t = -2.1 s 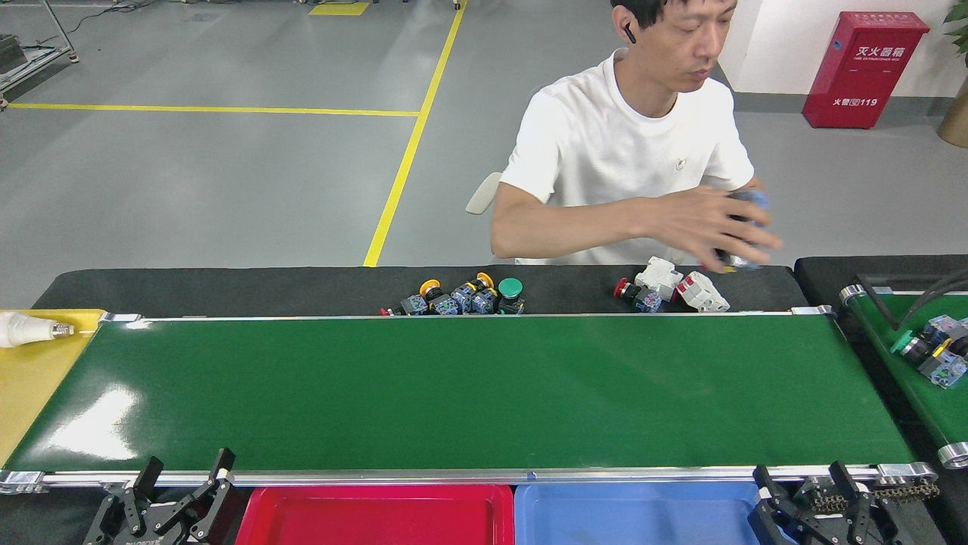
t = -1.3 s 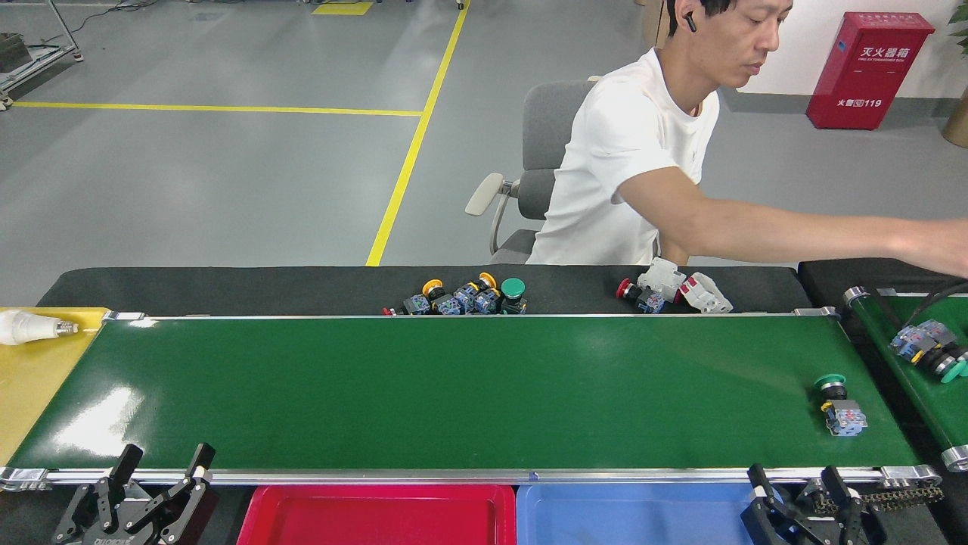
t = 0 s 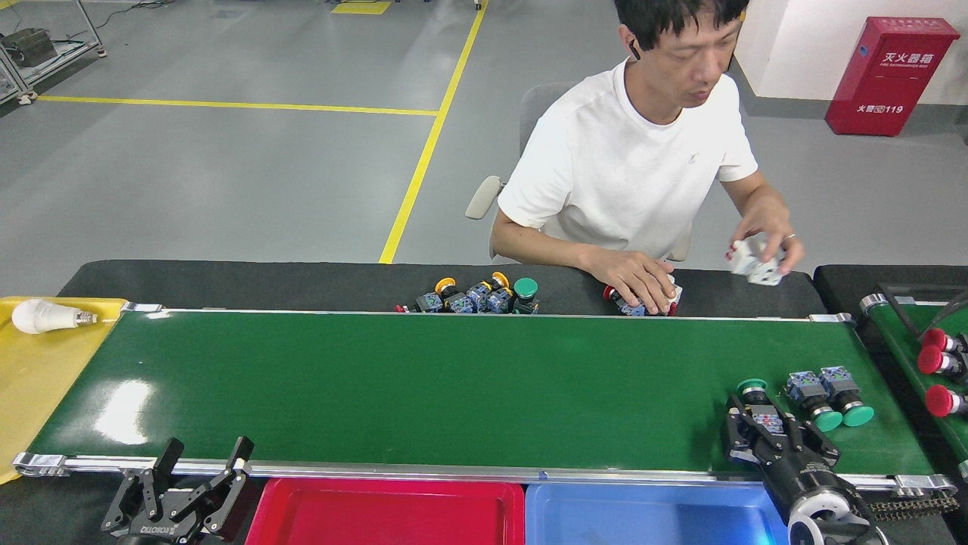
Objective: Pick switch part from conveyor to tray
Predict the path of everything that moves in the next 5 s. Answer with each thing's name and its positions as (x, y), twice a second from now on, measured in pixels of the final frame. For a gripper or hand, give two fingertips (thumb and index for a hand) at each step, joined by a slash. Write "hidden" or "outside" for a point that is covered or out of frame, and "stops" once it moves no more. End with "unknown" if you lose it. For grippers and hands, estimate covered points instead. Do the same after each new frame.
green push-button switch: (759, 409) (716, 407) (518, 493) (411, 543) (413, 543) hidden (414, 543) (418, 543) (418, 543) (416, 543) hidden
green push-button switch: (812, 400) (780, 398) (751, 403) (715, 403) (681, 400) (642, 399) (614, 398) (578, 385) (539, 370) (503, 369) (468, 368)
green push-button switch: (844, 395) (811, 397) (784, 398) (748, 398) (714, 396) (676, 394) (648, 395) (618, 394) (587, 393) (566, 400) hidden
red push-button switch: (950, 363) (927, 367) (881, 381) (844, 383) (809, 382) (771, 379) (745, 381) (715, 380) (679, 376) (642, 375) (606, 372)
red push-button switch: (951, 344) (950, 353) (945, 369) (889, 392) (847, 393) (806, 390) (779, 392) (748, 392) (711, 392) (673, 390) (636, 387)
red push-button switch: (959, 403) (922, 418) (897, 425) (862, 428) (825, 427) (786, 423) (757, 426) (723, 424) (678, 417) (638, 414) (601, 412)
white circuit breaker: (756, 259) hidden hidden (965, 371) (938, 373) (901, 381) (883, 397) (852, 398) (813, 397) (776, 394) (737, 391)
yellow push-button switch: (487, 291) (489, 291) (493, 291) (497, 294) (567, 287) (653, 266) hidden (933, 395) (870, 408) (830, 404) (790, 400)
red push-button switch: (499, 300) (501, 300) (505, 300) (509, 301) (582, 292) (667, 274) hidden hidden (913, 401) (864, 404) (825, 400)
green push-button switch: (525, 297) (526, 297) (531, 297) (537, 297) (602, 269) (673, 226) hidden hidden (960, 353) (950, 358) (927, 360)
red push-button switch: (626, 300) (628, 300) (641, 304) (631, 301) (652, 295) (676, 293) (686, 295) (714, 288) hidden hidden hidden
hand on the left: (673, 268)/(675, 295) (673, 268)/(675, 296) (635, 283)/(629, 307) (551, 298)/(522, 310) (603, 266)/(590, 293) (738, 269)/(738, 295) (941, 361)/(959, 382) (842, 326)/(868, 356) (638, 247)/(639, 269) (525, 232)/(521, 246) (497, 238)/(486, 245)
hand on the right: (732, 242)/(762, 260) outside (647, 268)/(650, 292) (605, 294)/(625, 315) (642, 283)/(646, 301) (668, 282)/(682, 301) (683, 281)/(684, 303) (778, 280)/(788, 293) (954, 285)/(966, 292) outside outside
robot's left gripper: (180, 443)/(245, 442) (226, 452)/(290, 451) (232, 451)/(296, 451) (230, 447)/(296, 449) (203, 453)/(271, 452) (196, 456)/(264, 454) (198, 453)/(266, 450) (199, 452)/(267, 449) (243, 444)/(308, 448) (332, 404)/(394, 424) (374, 394)/(431, 410)
robot's right gripper: (753, 404)/(748, 404) (715, 398)/(714, 398) (524, 472)/(496, 501) (546, 437)/(497, 470) (723, 437)/(657, 438) (750, 471)/(681, 474) (709, 432)/(642, 431) (664, 397)/(608, 397) (597, 389)/(596, 389) (556, 450)/(551, 453) (536, 516)/outside

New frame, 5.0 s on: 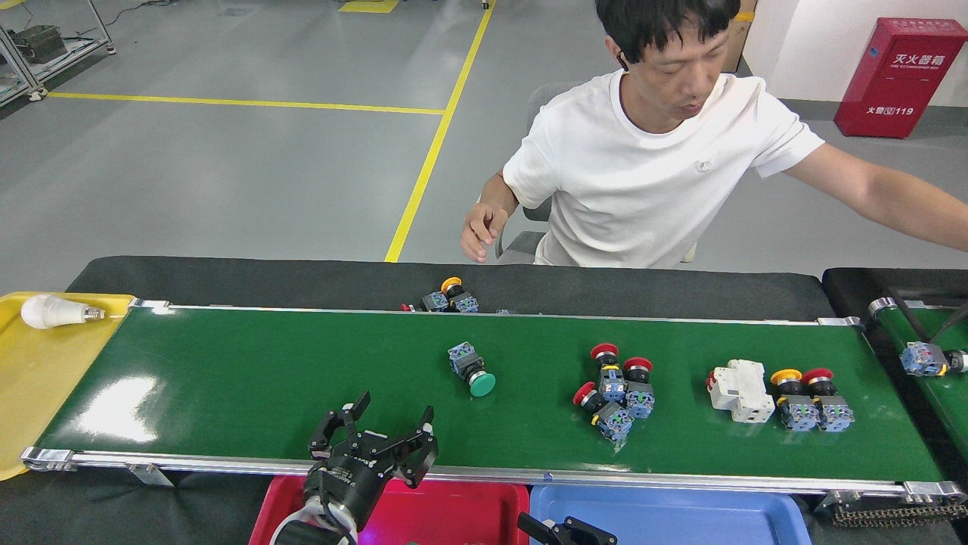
green push-button switch: (470, 368) (436, 368) (398, 366) (388, 354) (365, 453) (336, 501) (329, 518) hidden (324, 510) (324, 512) (331, 509)
red push-button switch: (608, 372) (572, 371) (535, 369) (512, 368) (488, 366) (463, 363) (434, 363) (388, 365) (363, 359) (349, 354) (331, 350)
red push-button switch: (638, 388) (601, 386) (562, 385) (540, 385) (514, 382) (487, 378) (458, 378) (411, 378) (390, 363) (376, 352) (359, 347)
red push-button switch: (603, 412) (565, 409) (526, 407) (502, 406) (474, 403) (448, 400) (418, 400) (370, 401) (344, 394) (337, 388) (353, 455)
white circuit breaker: (740, 391) (704, 389) (663, 385) (641, 386) (614, 386) (584, 383) (564, 386) (680, 502) (743, 537) (747, 539) (754, 542)
white circuit breaker: hidden hidden hidden hidden (966, 392) (950, 398) (893, 398) (836, 388) (807, 388) (777, 389) (752, 391)
yellow push-button switch: (793, 400) (757, 398) (716, 394) (692, 397) (662, 388) (632, 379) (608, 376) (561, 372) (533, 370) (505, 368) (480, 367)
red push-button switch: (827, 400) (790, 398) (749, 394) (727, 397) (698, 400) (672, 398) (644, 395) (594, 392) (565, 389) (535, 389) (510, 387)
green push-button switch: (935, 360) (818, 353) (774, 347) (754, 353) (733, 356) (707, 356) (681, 353) (633, 348) (607, 345) (579, 345) (556, 345)
red push-button switch: hidden (965, 365) (938, 366) (888, 398) (863, 404) (835, 406) (808, 404) (756, 395) (725, 394) (697, 395) (671, 395)
yellow push-button switch: (458, 295) (457, 297) (489, 298) (573, 303) (645, 294) (665, 292) (794, 252) hidden (959, 369) (937, 369) (910, 384)
red push-button switch: (427, 304) (425, 304) (458, 304) (558, 309) (647, 306) (671, 304) (816, 256) hidden hidden (941, 413) (918, 460)
green push-button switch: hidden hidden hidden (591, 309) (672, 294) (691, 286) (821, 216) hidden hidden hidden (952, 403)
hand on the left: (498, 235)/(489, 242) (493, 288)/(450, 290) (503, 294)/(476, 304) (586, 292)/(576, 309) (668, 285)/(674, 306) (697, 282)/(694, 303) (822, 216)/(842, 250) outside (752, 227)/(771, 244) (706, 253)/(719, 261) (707, 259)/(722, 268)
hand on the right: outside (675, 145)/(659, 136) (673, 125)/(656, 124) (707, 126)/(701, 115) (725, 129)/(731, 114) (750, 126)/(762, 115) (733, 240)/(771, 247) (739, 281)/(732, 293) (748, 284)/(736, 296) (694, 259)/(682, 281) (699, 262)/(686, 288)
robot's left gripper: (372, 396)/(430, 412) (393, 379)/(451, 393) (383, 355)/(429, 363) (397, 346)/(402, 347) (373, 447)/(384, 450) (304, 474)/(365, 491) (303, 431)/(365, 448) (337, 414)/(393, 433) (331, 379)/(385, 392) (351, 366)/(355, 367) (370, 442)/(375, 444)
robot's right gripper: (536, 516)/outside (627, 424)/(573, 442) (727, 468)/(659, 467) (694, 417)/(630, 417) (633, 379)/(579, 381) (601, 373)/(569, 376) (577, 375)/(545, 383) (671, 477)/(646, 501) (784, 519)/(737, 539) (791, 448)/(742, 460) (860, 373)/(796, 363)

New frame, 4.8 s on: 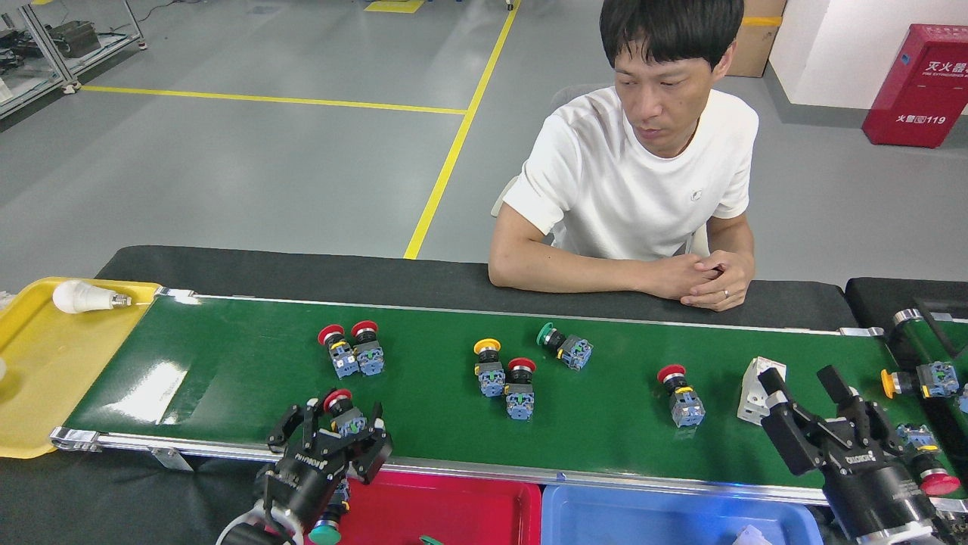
red push-button switch: (339, 351) (312, 347) (278, 348) (246, 345) (207, 346) (213, 326) (259, 376) (330, 452) (364, 497) (368, 507) (364, 507)
red push-button switch: (368, 348) (341, 345) (307, 345) (276, 343) (236, 343) (238, 322) (284, 376) (358, 468) (422, 512) (441, 518) (439, 517)
red push-button switch: (346, 418) (366, 533) (369, 542) (368, 542) (362, 542) (367, 541) (372, 540) stops
white circuit breaker: (761, 391) (732, 392) (694, 387) (657, 375) (617, 362) (590, 360) (576, 355) (576, 399) (643, 464) (678, 525) (670, 541)
yellow push-button switch: (489, 368) (462, 365) (426, 363) (392, 361) (350, 360) (326, 356) (303, 351) (278, 348) (251, 345) (223, 342) (190, 340)
red push-button switch: (519, 388) (490, 386) (453, 384) (418, 382) (376, 380) (350, 375) (325, 370) (300, 367) (271, 365) (242, 363) (208, 360)
green push-button switch: (564, 345) (537, 344) (503, 342) (469, 339) (428, 337) (405, 334) (382, 331) (358, 328) (331, 326) (304, 323) (271, 322)
red push-button switch: (681, 395) (651, 395) (612, 392) (576, 385) (531, 377) (504, 375) (478, 372) (451, 370) (421, 368) (391, 366) (356, 363)
yellow push-button switch: (920, 381) (890, 391) (852, 389) (813, 384) (764, 377) (738, 377) (713, 378) (686, 378) (656, 377) (623, 375) (585, 370)
red push-button switch: (926, 459) (901, 462) (849, 457) (807, 452) (755, 444) (724, 444) (694, 445) (662, 445) (628, 444) (594, 440) (552, 435)
green push-button switch: (965, 400) (923, 412) (894, 463) (854, 456) (802, 447) (771, 447) (741, 448) (710, 449) (676, 447) (642, 443) (599, 438)
robot's left gripper: (363, 400)/(366, 401) (359, 502)/(413, 540) (271, 411)/(332, 418) (237, 356)/(296, 351) (199, 360)/(258, 350) (212, 343)/(222, 342) (281, 366)/(293, 368) (354, 470)/(391, 501) (311, 479)/(365, 510) (198, 421)/(261, 425) (186, 366)/(247, 362)
robot's right gripper: (828, 372)/(772, 371) (882, 392)/(808, 374) (801, 456)/(730, 449) (694, 417)/(633, 417) (644, 386)/(586, 384) (620, 362)/(565, 362) (585, 362)/(579, 362) (575, 403)/(566, 406) (643, 476)/(634, 484) (681, 497)/(639, 525) (747, 420)/(701, 436)

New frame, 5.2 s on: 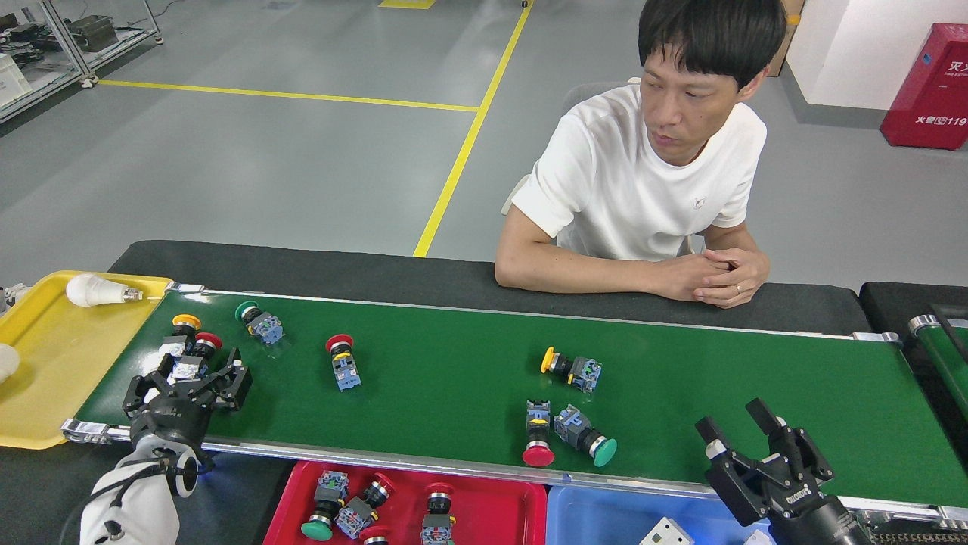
yellow push-button switch: (178, 339) (147, 333) (115, 342) (92, 351) (80, 352) (71, 357) (64, 361) (36, 364) (31, 371) (37, 380) (57, 360)
red push-button switch: (195, 359) (205, 349) (237, 389) (297, 459) (375, 522) (388, 536) stops
green push-button switch: (259, 322) (230, 318) (217, 315) (191, 311) (163, 308) (125, 314) (102, 331) (69, 343) (54, 367) (62, 385) (90, 353)
red push-button switch: (343, 362) (305, 360) (277, 358) (248, 356) (216, 353) (181, 353) (147, 354) (112, 354) (89, 356) (74, 358) (86, 340)
yellow push-button switch: (572, 368) (530, 365) (502, 363) (471, 362) (438, 359) (401, 358) (366, 357) (330, 356) (301, 355) (273, 352) (246, 349)
red push-button switch: (537, 433) (493, 428) (460, 428) (427, 425) (390, 423) (350, 421) (312, 420) (273, 418) (244, 411) (230, 401) (235, 415)
green push-button switch: (584, 436) (539, 430) (507, 429) (473, 427) (435, 424) (395, 423) (357, 421) (319, 420) (295, 413) (280, 399) (269, 386)
hand on the left: (714, 257)/(729, 268) (706, 256)/(723, 265) (711, 257)/(728, 267) (694, 251)/(708, 264) (660, 241)/(669, 256) (319, 233)/(299, 248) (140, 292)/(94, 312) (85, 339)/(47, 355) (84, 348)/(49, 363) (95, 361)/(57, 372) (112, 347)/(67, 349)
hand on the right: (705, 256)/(694, 282) (697, 254)/(687, 280) (703, 255)/(692, 281) (711, 261)/(709, 280) (720, 269)/(732, 278) outside outside outside outside outside outside
robot's left gripper: (179, 356)/(238, 352) (210, 345)/(212, 345) (232, 372)/(237, 373) (345, 502)/(372, 528) (267, 478)/(325, 500) (161, 454)/(223, 449) (169, 453)/(232, 452) (202, 459)/(265, 464) (211, 414)/(272, 415) (229, 385)/(250, 385) (234, 403)/(236, 403)
robot's right gripper: (753, 404)/(706, 419) (840, 417)/(774, 403) (868, 482)/(793, 469) (866, 494)/(791, 482) (864, 499)/(790, 486) (869, 493)/(794, 480) (902, 475)/(820, 464) (900, 506)/(819, 485) (899, 505)/(817, 486) (898, 496)/(817, 477) (895, 489)/(814, 470)

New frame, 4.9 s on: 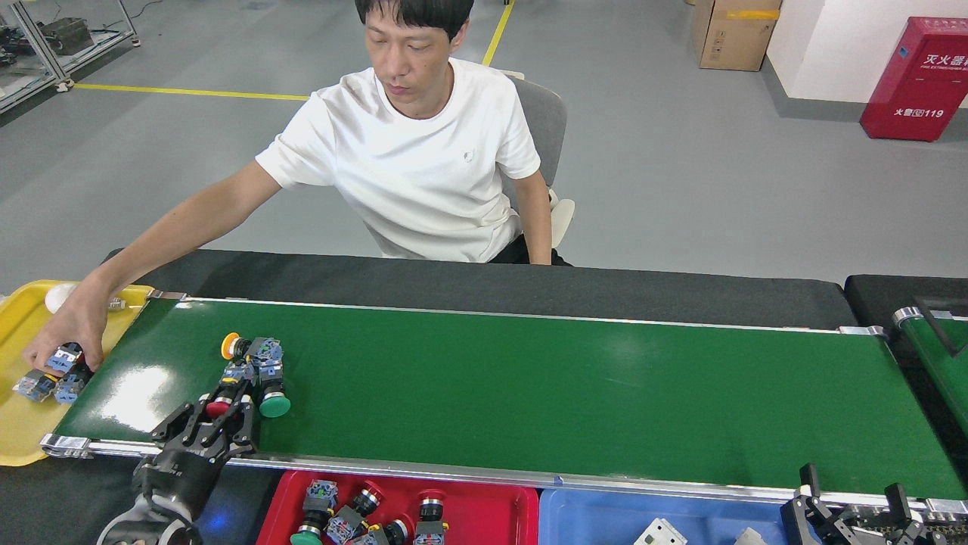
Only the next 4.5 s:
green push-button switch: (316, 515) (316, 515) (316, 515) (310, 516) (272, 534) (260, 540) (267, 538) (272, 536) (283, 529) (272, 534)
red push-button switch: (354, 515) (354, 515) (355, 515) (352, 515) (316, 530) (304, 535) (310, 533) (316, 531) stops
red push-button switch: (430, 522) (431, 522) (433, 522) (428, 524) (393, 532) (381, 535) (388, 534) (393, 533) (405, 529) (398, 532)
white circuit breaker: (750, 543) (752, 543) (752, 543) (747, 542) (712, 528) (701, 521) (707, 523) (711, 527) (722, 535) (715, 531)
white circuit breaker: (659, 540) (661, 540) (661, 542) (656, 540) (614, 529) (600, 524) (608, 526) (615, 530) (629, 532) (620, 532)
yellow push-button switch: (38, 381) (120, 288) (557, 294) (568, 302) (521, 303) (502, 303) (511, 305) (520, 306) (537, 302) (529, 301)
red push-button switch: (383, 537) (384, 537) (386, 537) (381, 539) (353, 543) (343, 543) (350, 543) (354, 543) stops
green push-button switch: (73, 381) (149, 258) (552, 277) (538, 291) (482, 296) (462, 298) (470, 296) (483, 296) (516, 290) (511, 289)
red push-button switch: (65, 359) (156, 277) (564, 284) (553, 298) (500, 301) (480, 301) (488, 301) (498, 303) (517, 304) (506, 304)
yellow push-button switch: (253, 350) (224, 347) (193, 345) (154, 348) (56, 387) hidden hidden (337, 282) (478, 296) (478, 298)
red push-button switch: (230, 392) (251, 493) hidden hidden hidden hidden hidden hidden hidden hidden
green push-button switch: (271, 388) (262, 379) (229, 376) (188, 375) (97, 413) (50, 413) (124, 473) (255, 528) (300, 520) (295, 524)
hand on the left: (94, 368)/(48, 371) (174, 277)/(129, 277) (554, 272)/(561, 301) (506, 277)/(506, 300) (440, 266)/(440, 285) (129, 334)/(124, 343) (10, 365)/(0, 379) (291, 282)/(287, 307) (407, 276)/(405, 292) (400, 278)/(403, 288)
hand on the right: outside (520, 266)/(529, 272) (534, 255)/(561, 261) (523, 278)/(537, 291) (472, 283)/(484, 298) (453, 285)/(465, 299) (463, 284)/(480, 302) (476, 284)/(491, 298) (495, 273)/(510, 280) (568, 415)/(614, 457)
robot's left gripper: (240, 386)/(241, 386) (261, 486)/(265, 488) (283, 508)/(340, 539) (188, 440)/(252, 438) (85, 434)/(154, 418) (34, 421)/(39, 419) (115, 437)/(120, 436) (257, 526)/(291, 541) (234, 531)/outside (149, 523)/(219, 514)
robot's right gripper: (896, 488)/(816, 469) (893, 496)/(812, 478) (891, 506)/(809, 490) (891, 506)/(809, 490) (822, 463)/(747, 455) (787, 427)/(717, 423) (787, 433)/(717, 429) (785, 433)/(716, 430) (802, 451)/(731, 449) (819, 457)/(746, 454)

